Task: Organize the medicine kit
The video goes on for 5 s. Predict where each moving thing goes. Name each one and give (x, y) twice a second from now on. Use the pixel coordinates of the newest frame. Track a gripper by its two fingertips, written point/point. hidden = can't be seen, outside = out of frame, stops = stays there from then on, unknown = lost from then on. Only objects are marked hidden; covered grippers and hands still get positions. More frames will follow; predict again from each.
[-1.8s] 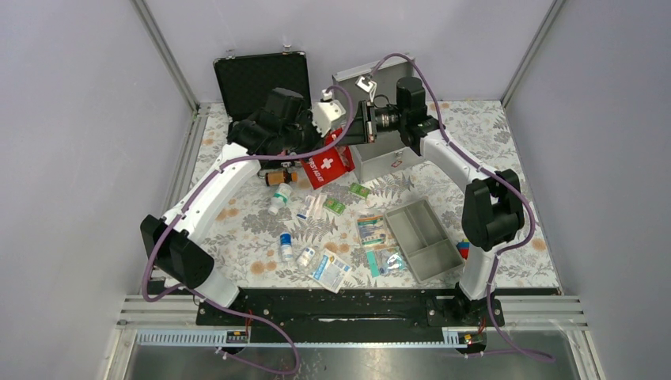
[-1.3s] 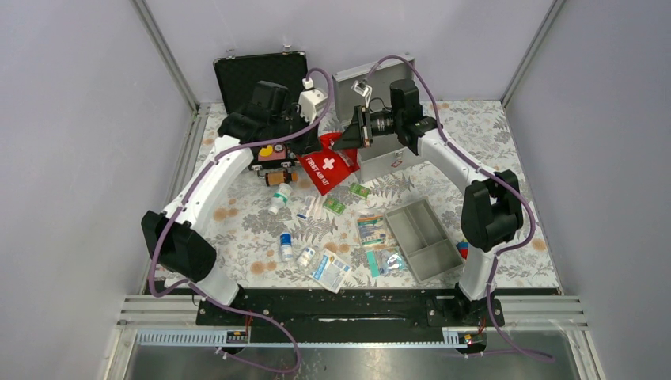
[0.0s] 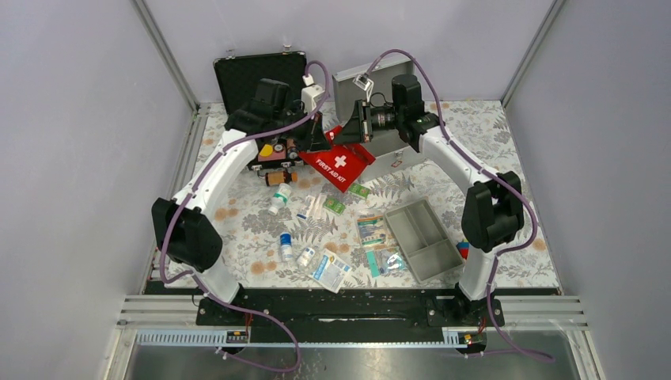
red first aid pouch: (339, 162) (339, 165) (335, 162) (329, 153) (323, 144) (329, 148) (342, 155) (370, 128) (397, 116) (396, 123) (390, 130)
robot's left gripper: (332, 146)/(332, 147) (334, 146)/(336, 148) (336, 144)/(336, 145) (329, 132)/(330, 133) (317, 130)/(318, 131) (323, 132)/(323, 132) (333, 140)/(333, 140) (300, 117)/(321, 127) (292, 121)/(315, 130) (289, 124)/(312, 134) (291, 128)/(314, 139)
robot's right gripper: (332, 142)/(332, 142) (334, 144)/(334, 144) (338, 149)/(338, 149) (349, 158)/(349, 158) (368, 174)/(369, 173) (364, 150)/(371, 134) (346, 150)/(346, 150) (379, 121)/(379, 121) (406, 103)/(406, 103) (407, 120)/(407, 120) (396, 122)/(396, 122)

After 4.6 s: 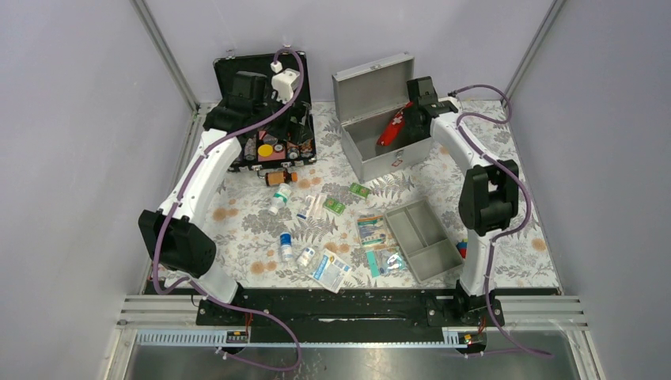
red first aid pouch: (395, 125) (389, 131) (383, 136) (383, 142) stops
white bottle with green label: (280, 197) (280, 197) (280, 197) (280, 198) (281, 199) (289, 195) (306, 184) (339, 129) stops
robot's left gripper: (289, 125)/(312, 135) (291, 128)/(314, 139) (291, 131)/(313, 143) (278, 157)/(303, 166) (273, 186)/(292, 189) (279, 196)/(290, 198) (304, 178)/(313, 179) (340, 121)/(342, 119) stops
robot's right gripper: (407, 120)/(407, 120) (394, 123)/(394, 123) (395, 125)/(397, 129) (402, 112)/(413, 139) (406, 132)/(435, 140) (390, 154)/(414, 150) (379, 160)/(396, 153) (352, 135)/(364, 131) (336, 121)/(346, 120) (337, 120)/(342, 120) (331, 123)/(337, 122)

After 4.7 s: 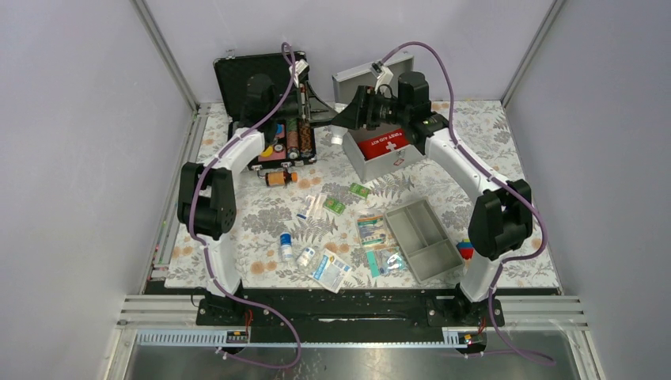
white bottle with green label: (340, 124) (340, 128) (362, 129) hidden hidden hidden hidden hidden hidden hidden hidden
amber bottle with orange cap: (280, 178) (280, 178) (280, 178) (280, 178) (280, 178) (280, 178) (280, 180) (287, 172) (311, 130) (325, 105) (326, 106)
robot's left gripper: (341, 119)/(341, 115) (337, 120)/(338, 115) (295, 111)/(309, 108) (283, 131)/(302, 131) (268, 150)/(290, 153) (274, 158)/(283, 171) (277, 174)/(280, 183) (287, 166)/(293, 174) (320, 111)/(324, 107) (324, 111)/(326, 106) (326, 111)/(328, 106)
robot's right gripper: (332, 122)/(343, 121) (331, 126)/(338, 125) (361, 134)/(371, 131) (364, 144)/(374, 139) (359, 153)/(376, 147) (365, 132)/(385, 128) (370, 143)/(389, 139) (365, 143)/(382, 138) (343, 126)/(357, 123) (320, 118)/(334, 117) (322, 116)/(330, 116)

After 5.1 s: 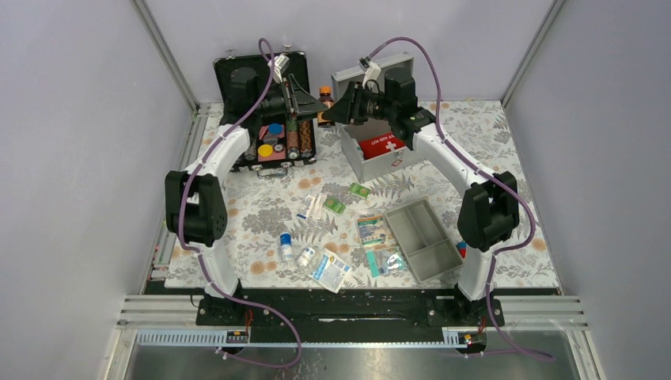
amber bottle with orange cap: (326, 106) (344, 123) (375, 134) (367, 141) hidden (371, 154) stops
robot's left gripper: (326, 111)/(328, 106) (310, 124)/(320, 115) (297, 123)/(310, 116) (291, 124)/(306, 119) (274, 150)/(296, 144) (272, 160)/(295, 153) (270, 184)/(290, 183) (268, 231)/(288, 230) (269, 232)/(286, 232) (268, 218)/(284, 219) (267, 212)/(285, 214)
robot's right gripper: (323, 116)/(328, 116) (343, 131)/(349, 131) (376, 144)/(383, 142) (370, 153)/(378, 150) (363, 154)/(375, 151) (361, 152)/(379, 148) (380, 168)/(400, 155) (403, 224)/(417, 205) (410, 224)/(424, 209) (394, 220)/(399, 204) (387, 240)/(380, 225)

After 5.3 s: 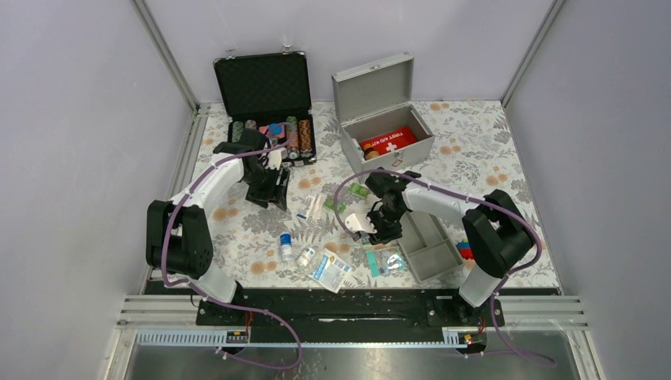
colourful bandage packet: (372, 233) (365, 225) (377, 165) hidden hidden hidden hidden (395, 138) stops
white and blue sachet: (330, 271) (330, 271) (330, 271) (330, 271) (330, 271) (330, 271) (330, 271) (330, 271) (331, 270) (338, 250) (358, 160)
robot's left gripper: (268, 206)/(285, 209) (266, 202)/(283, 204) (269, 190)/(286, 190) (266, 188)/(284, 190) (263, 186)/(281, 189) (262, 186)/(281, 189) (275, 190)/(293, 193) (272, 182)/(294, 184) (229, 186)/(251, 178) (231, 185)/(250, 174) (241, 159)/(258, 152)
robot's right gripper: (384, 243)/(378, 233) (377, 229)/(377, 229) (375, 164)/(375, 164) (374, 127)/(374, 127) (384, 127)/(384, 127) (373, 137)/(390, 126) (378, 201)/(381, 184) (337, 250)/(334, 236) (325, 265)/(324, 252) (335, 252)/(335, 252) (360, 153)/(360, 153)

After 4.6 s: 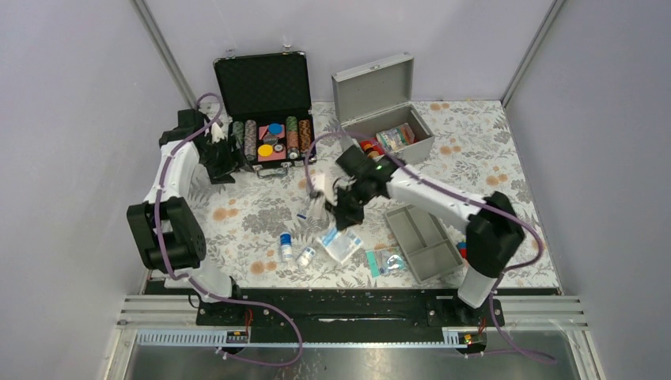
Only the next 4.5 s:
white and blue sachet: (340, 242) (365, 128) (391, 123) (393, 139) (393, 140) (393, 141) (393, 141) hidden (393, 141) (393, 141)
clear bag with teal strip: (386, 261) (386, 261) (386, 261) (386, 261) (386, 261) (386, 261) (384, 258) (363, 210) (372, 129) (392, 121)
robot's left gripper: (236, 180)/(253, 171) (241, 159)/(258, 152) (246, 165)/(265, 159) (248, 165)/(267, 160) (250, 164)/(269, 159) (277, 170)/(297, 170) (281, 171)/(301, 172) (267, 165)/(287, 163) (258, 162)/(278, 159) (255, 159)/(275, 158)
robot's right gripper: (339, 228)/(339, 228) (376, 121)/(376, 121) (407, 119)/(408, 119) (392, 122)/(410, 126) (385, 212)/(384, 198) (398, 261)/(391, 249) (391, 250)/(390, 249) (367, 208)/(367, 208) (379, 117)/(379, 117) (408, 120)/(408, 120)

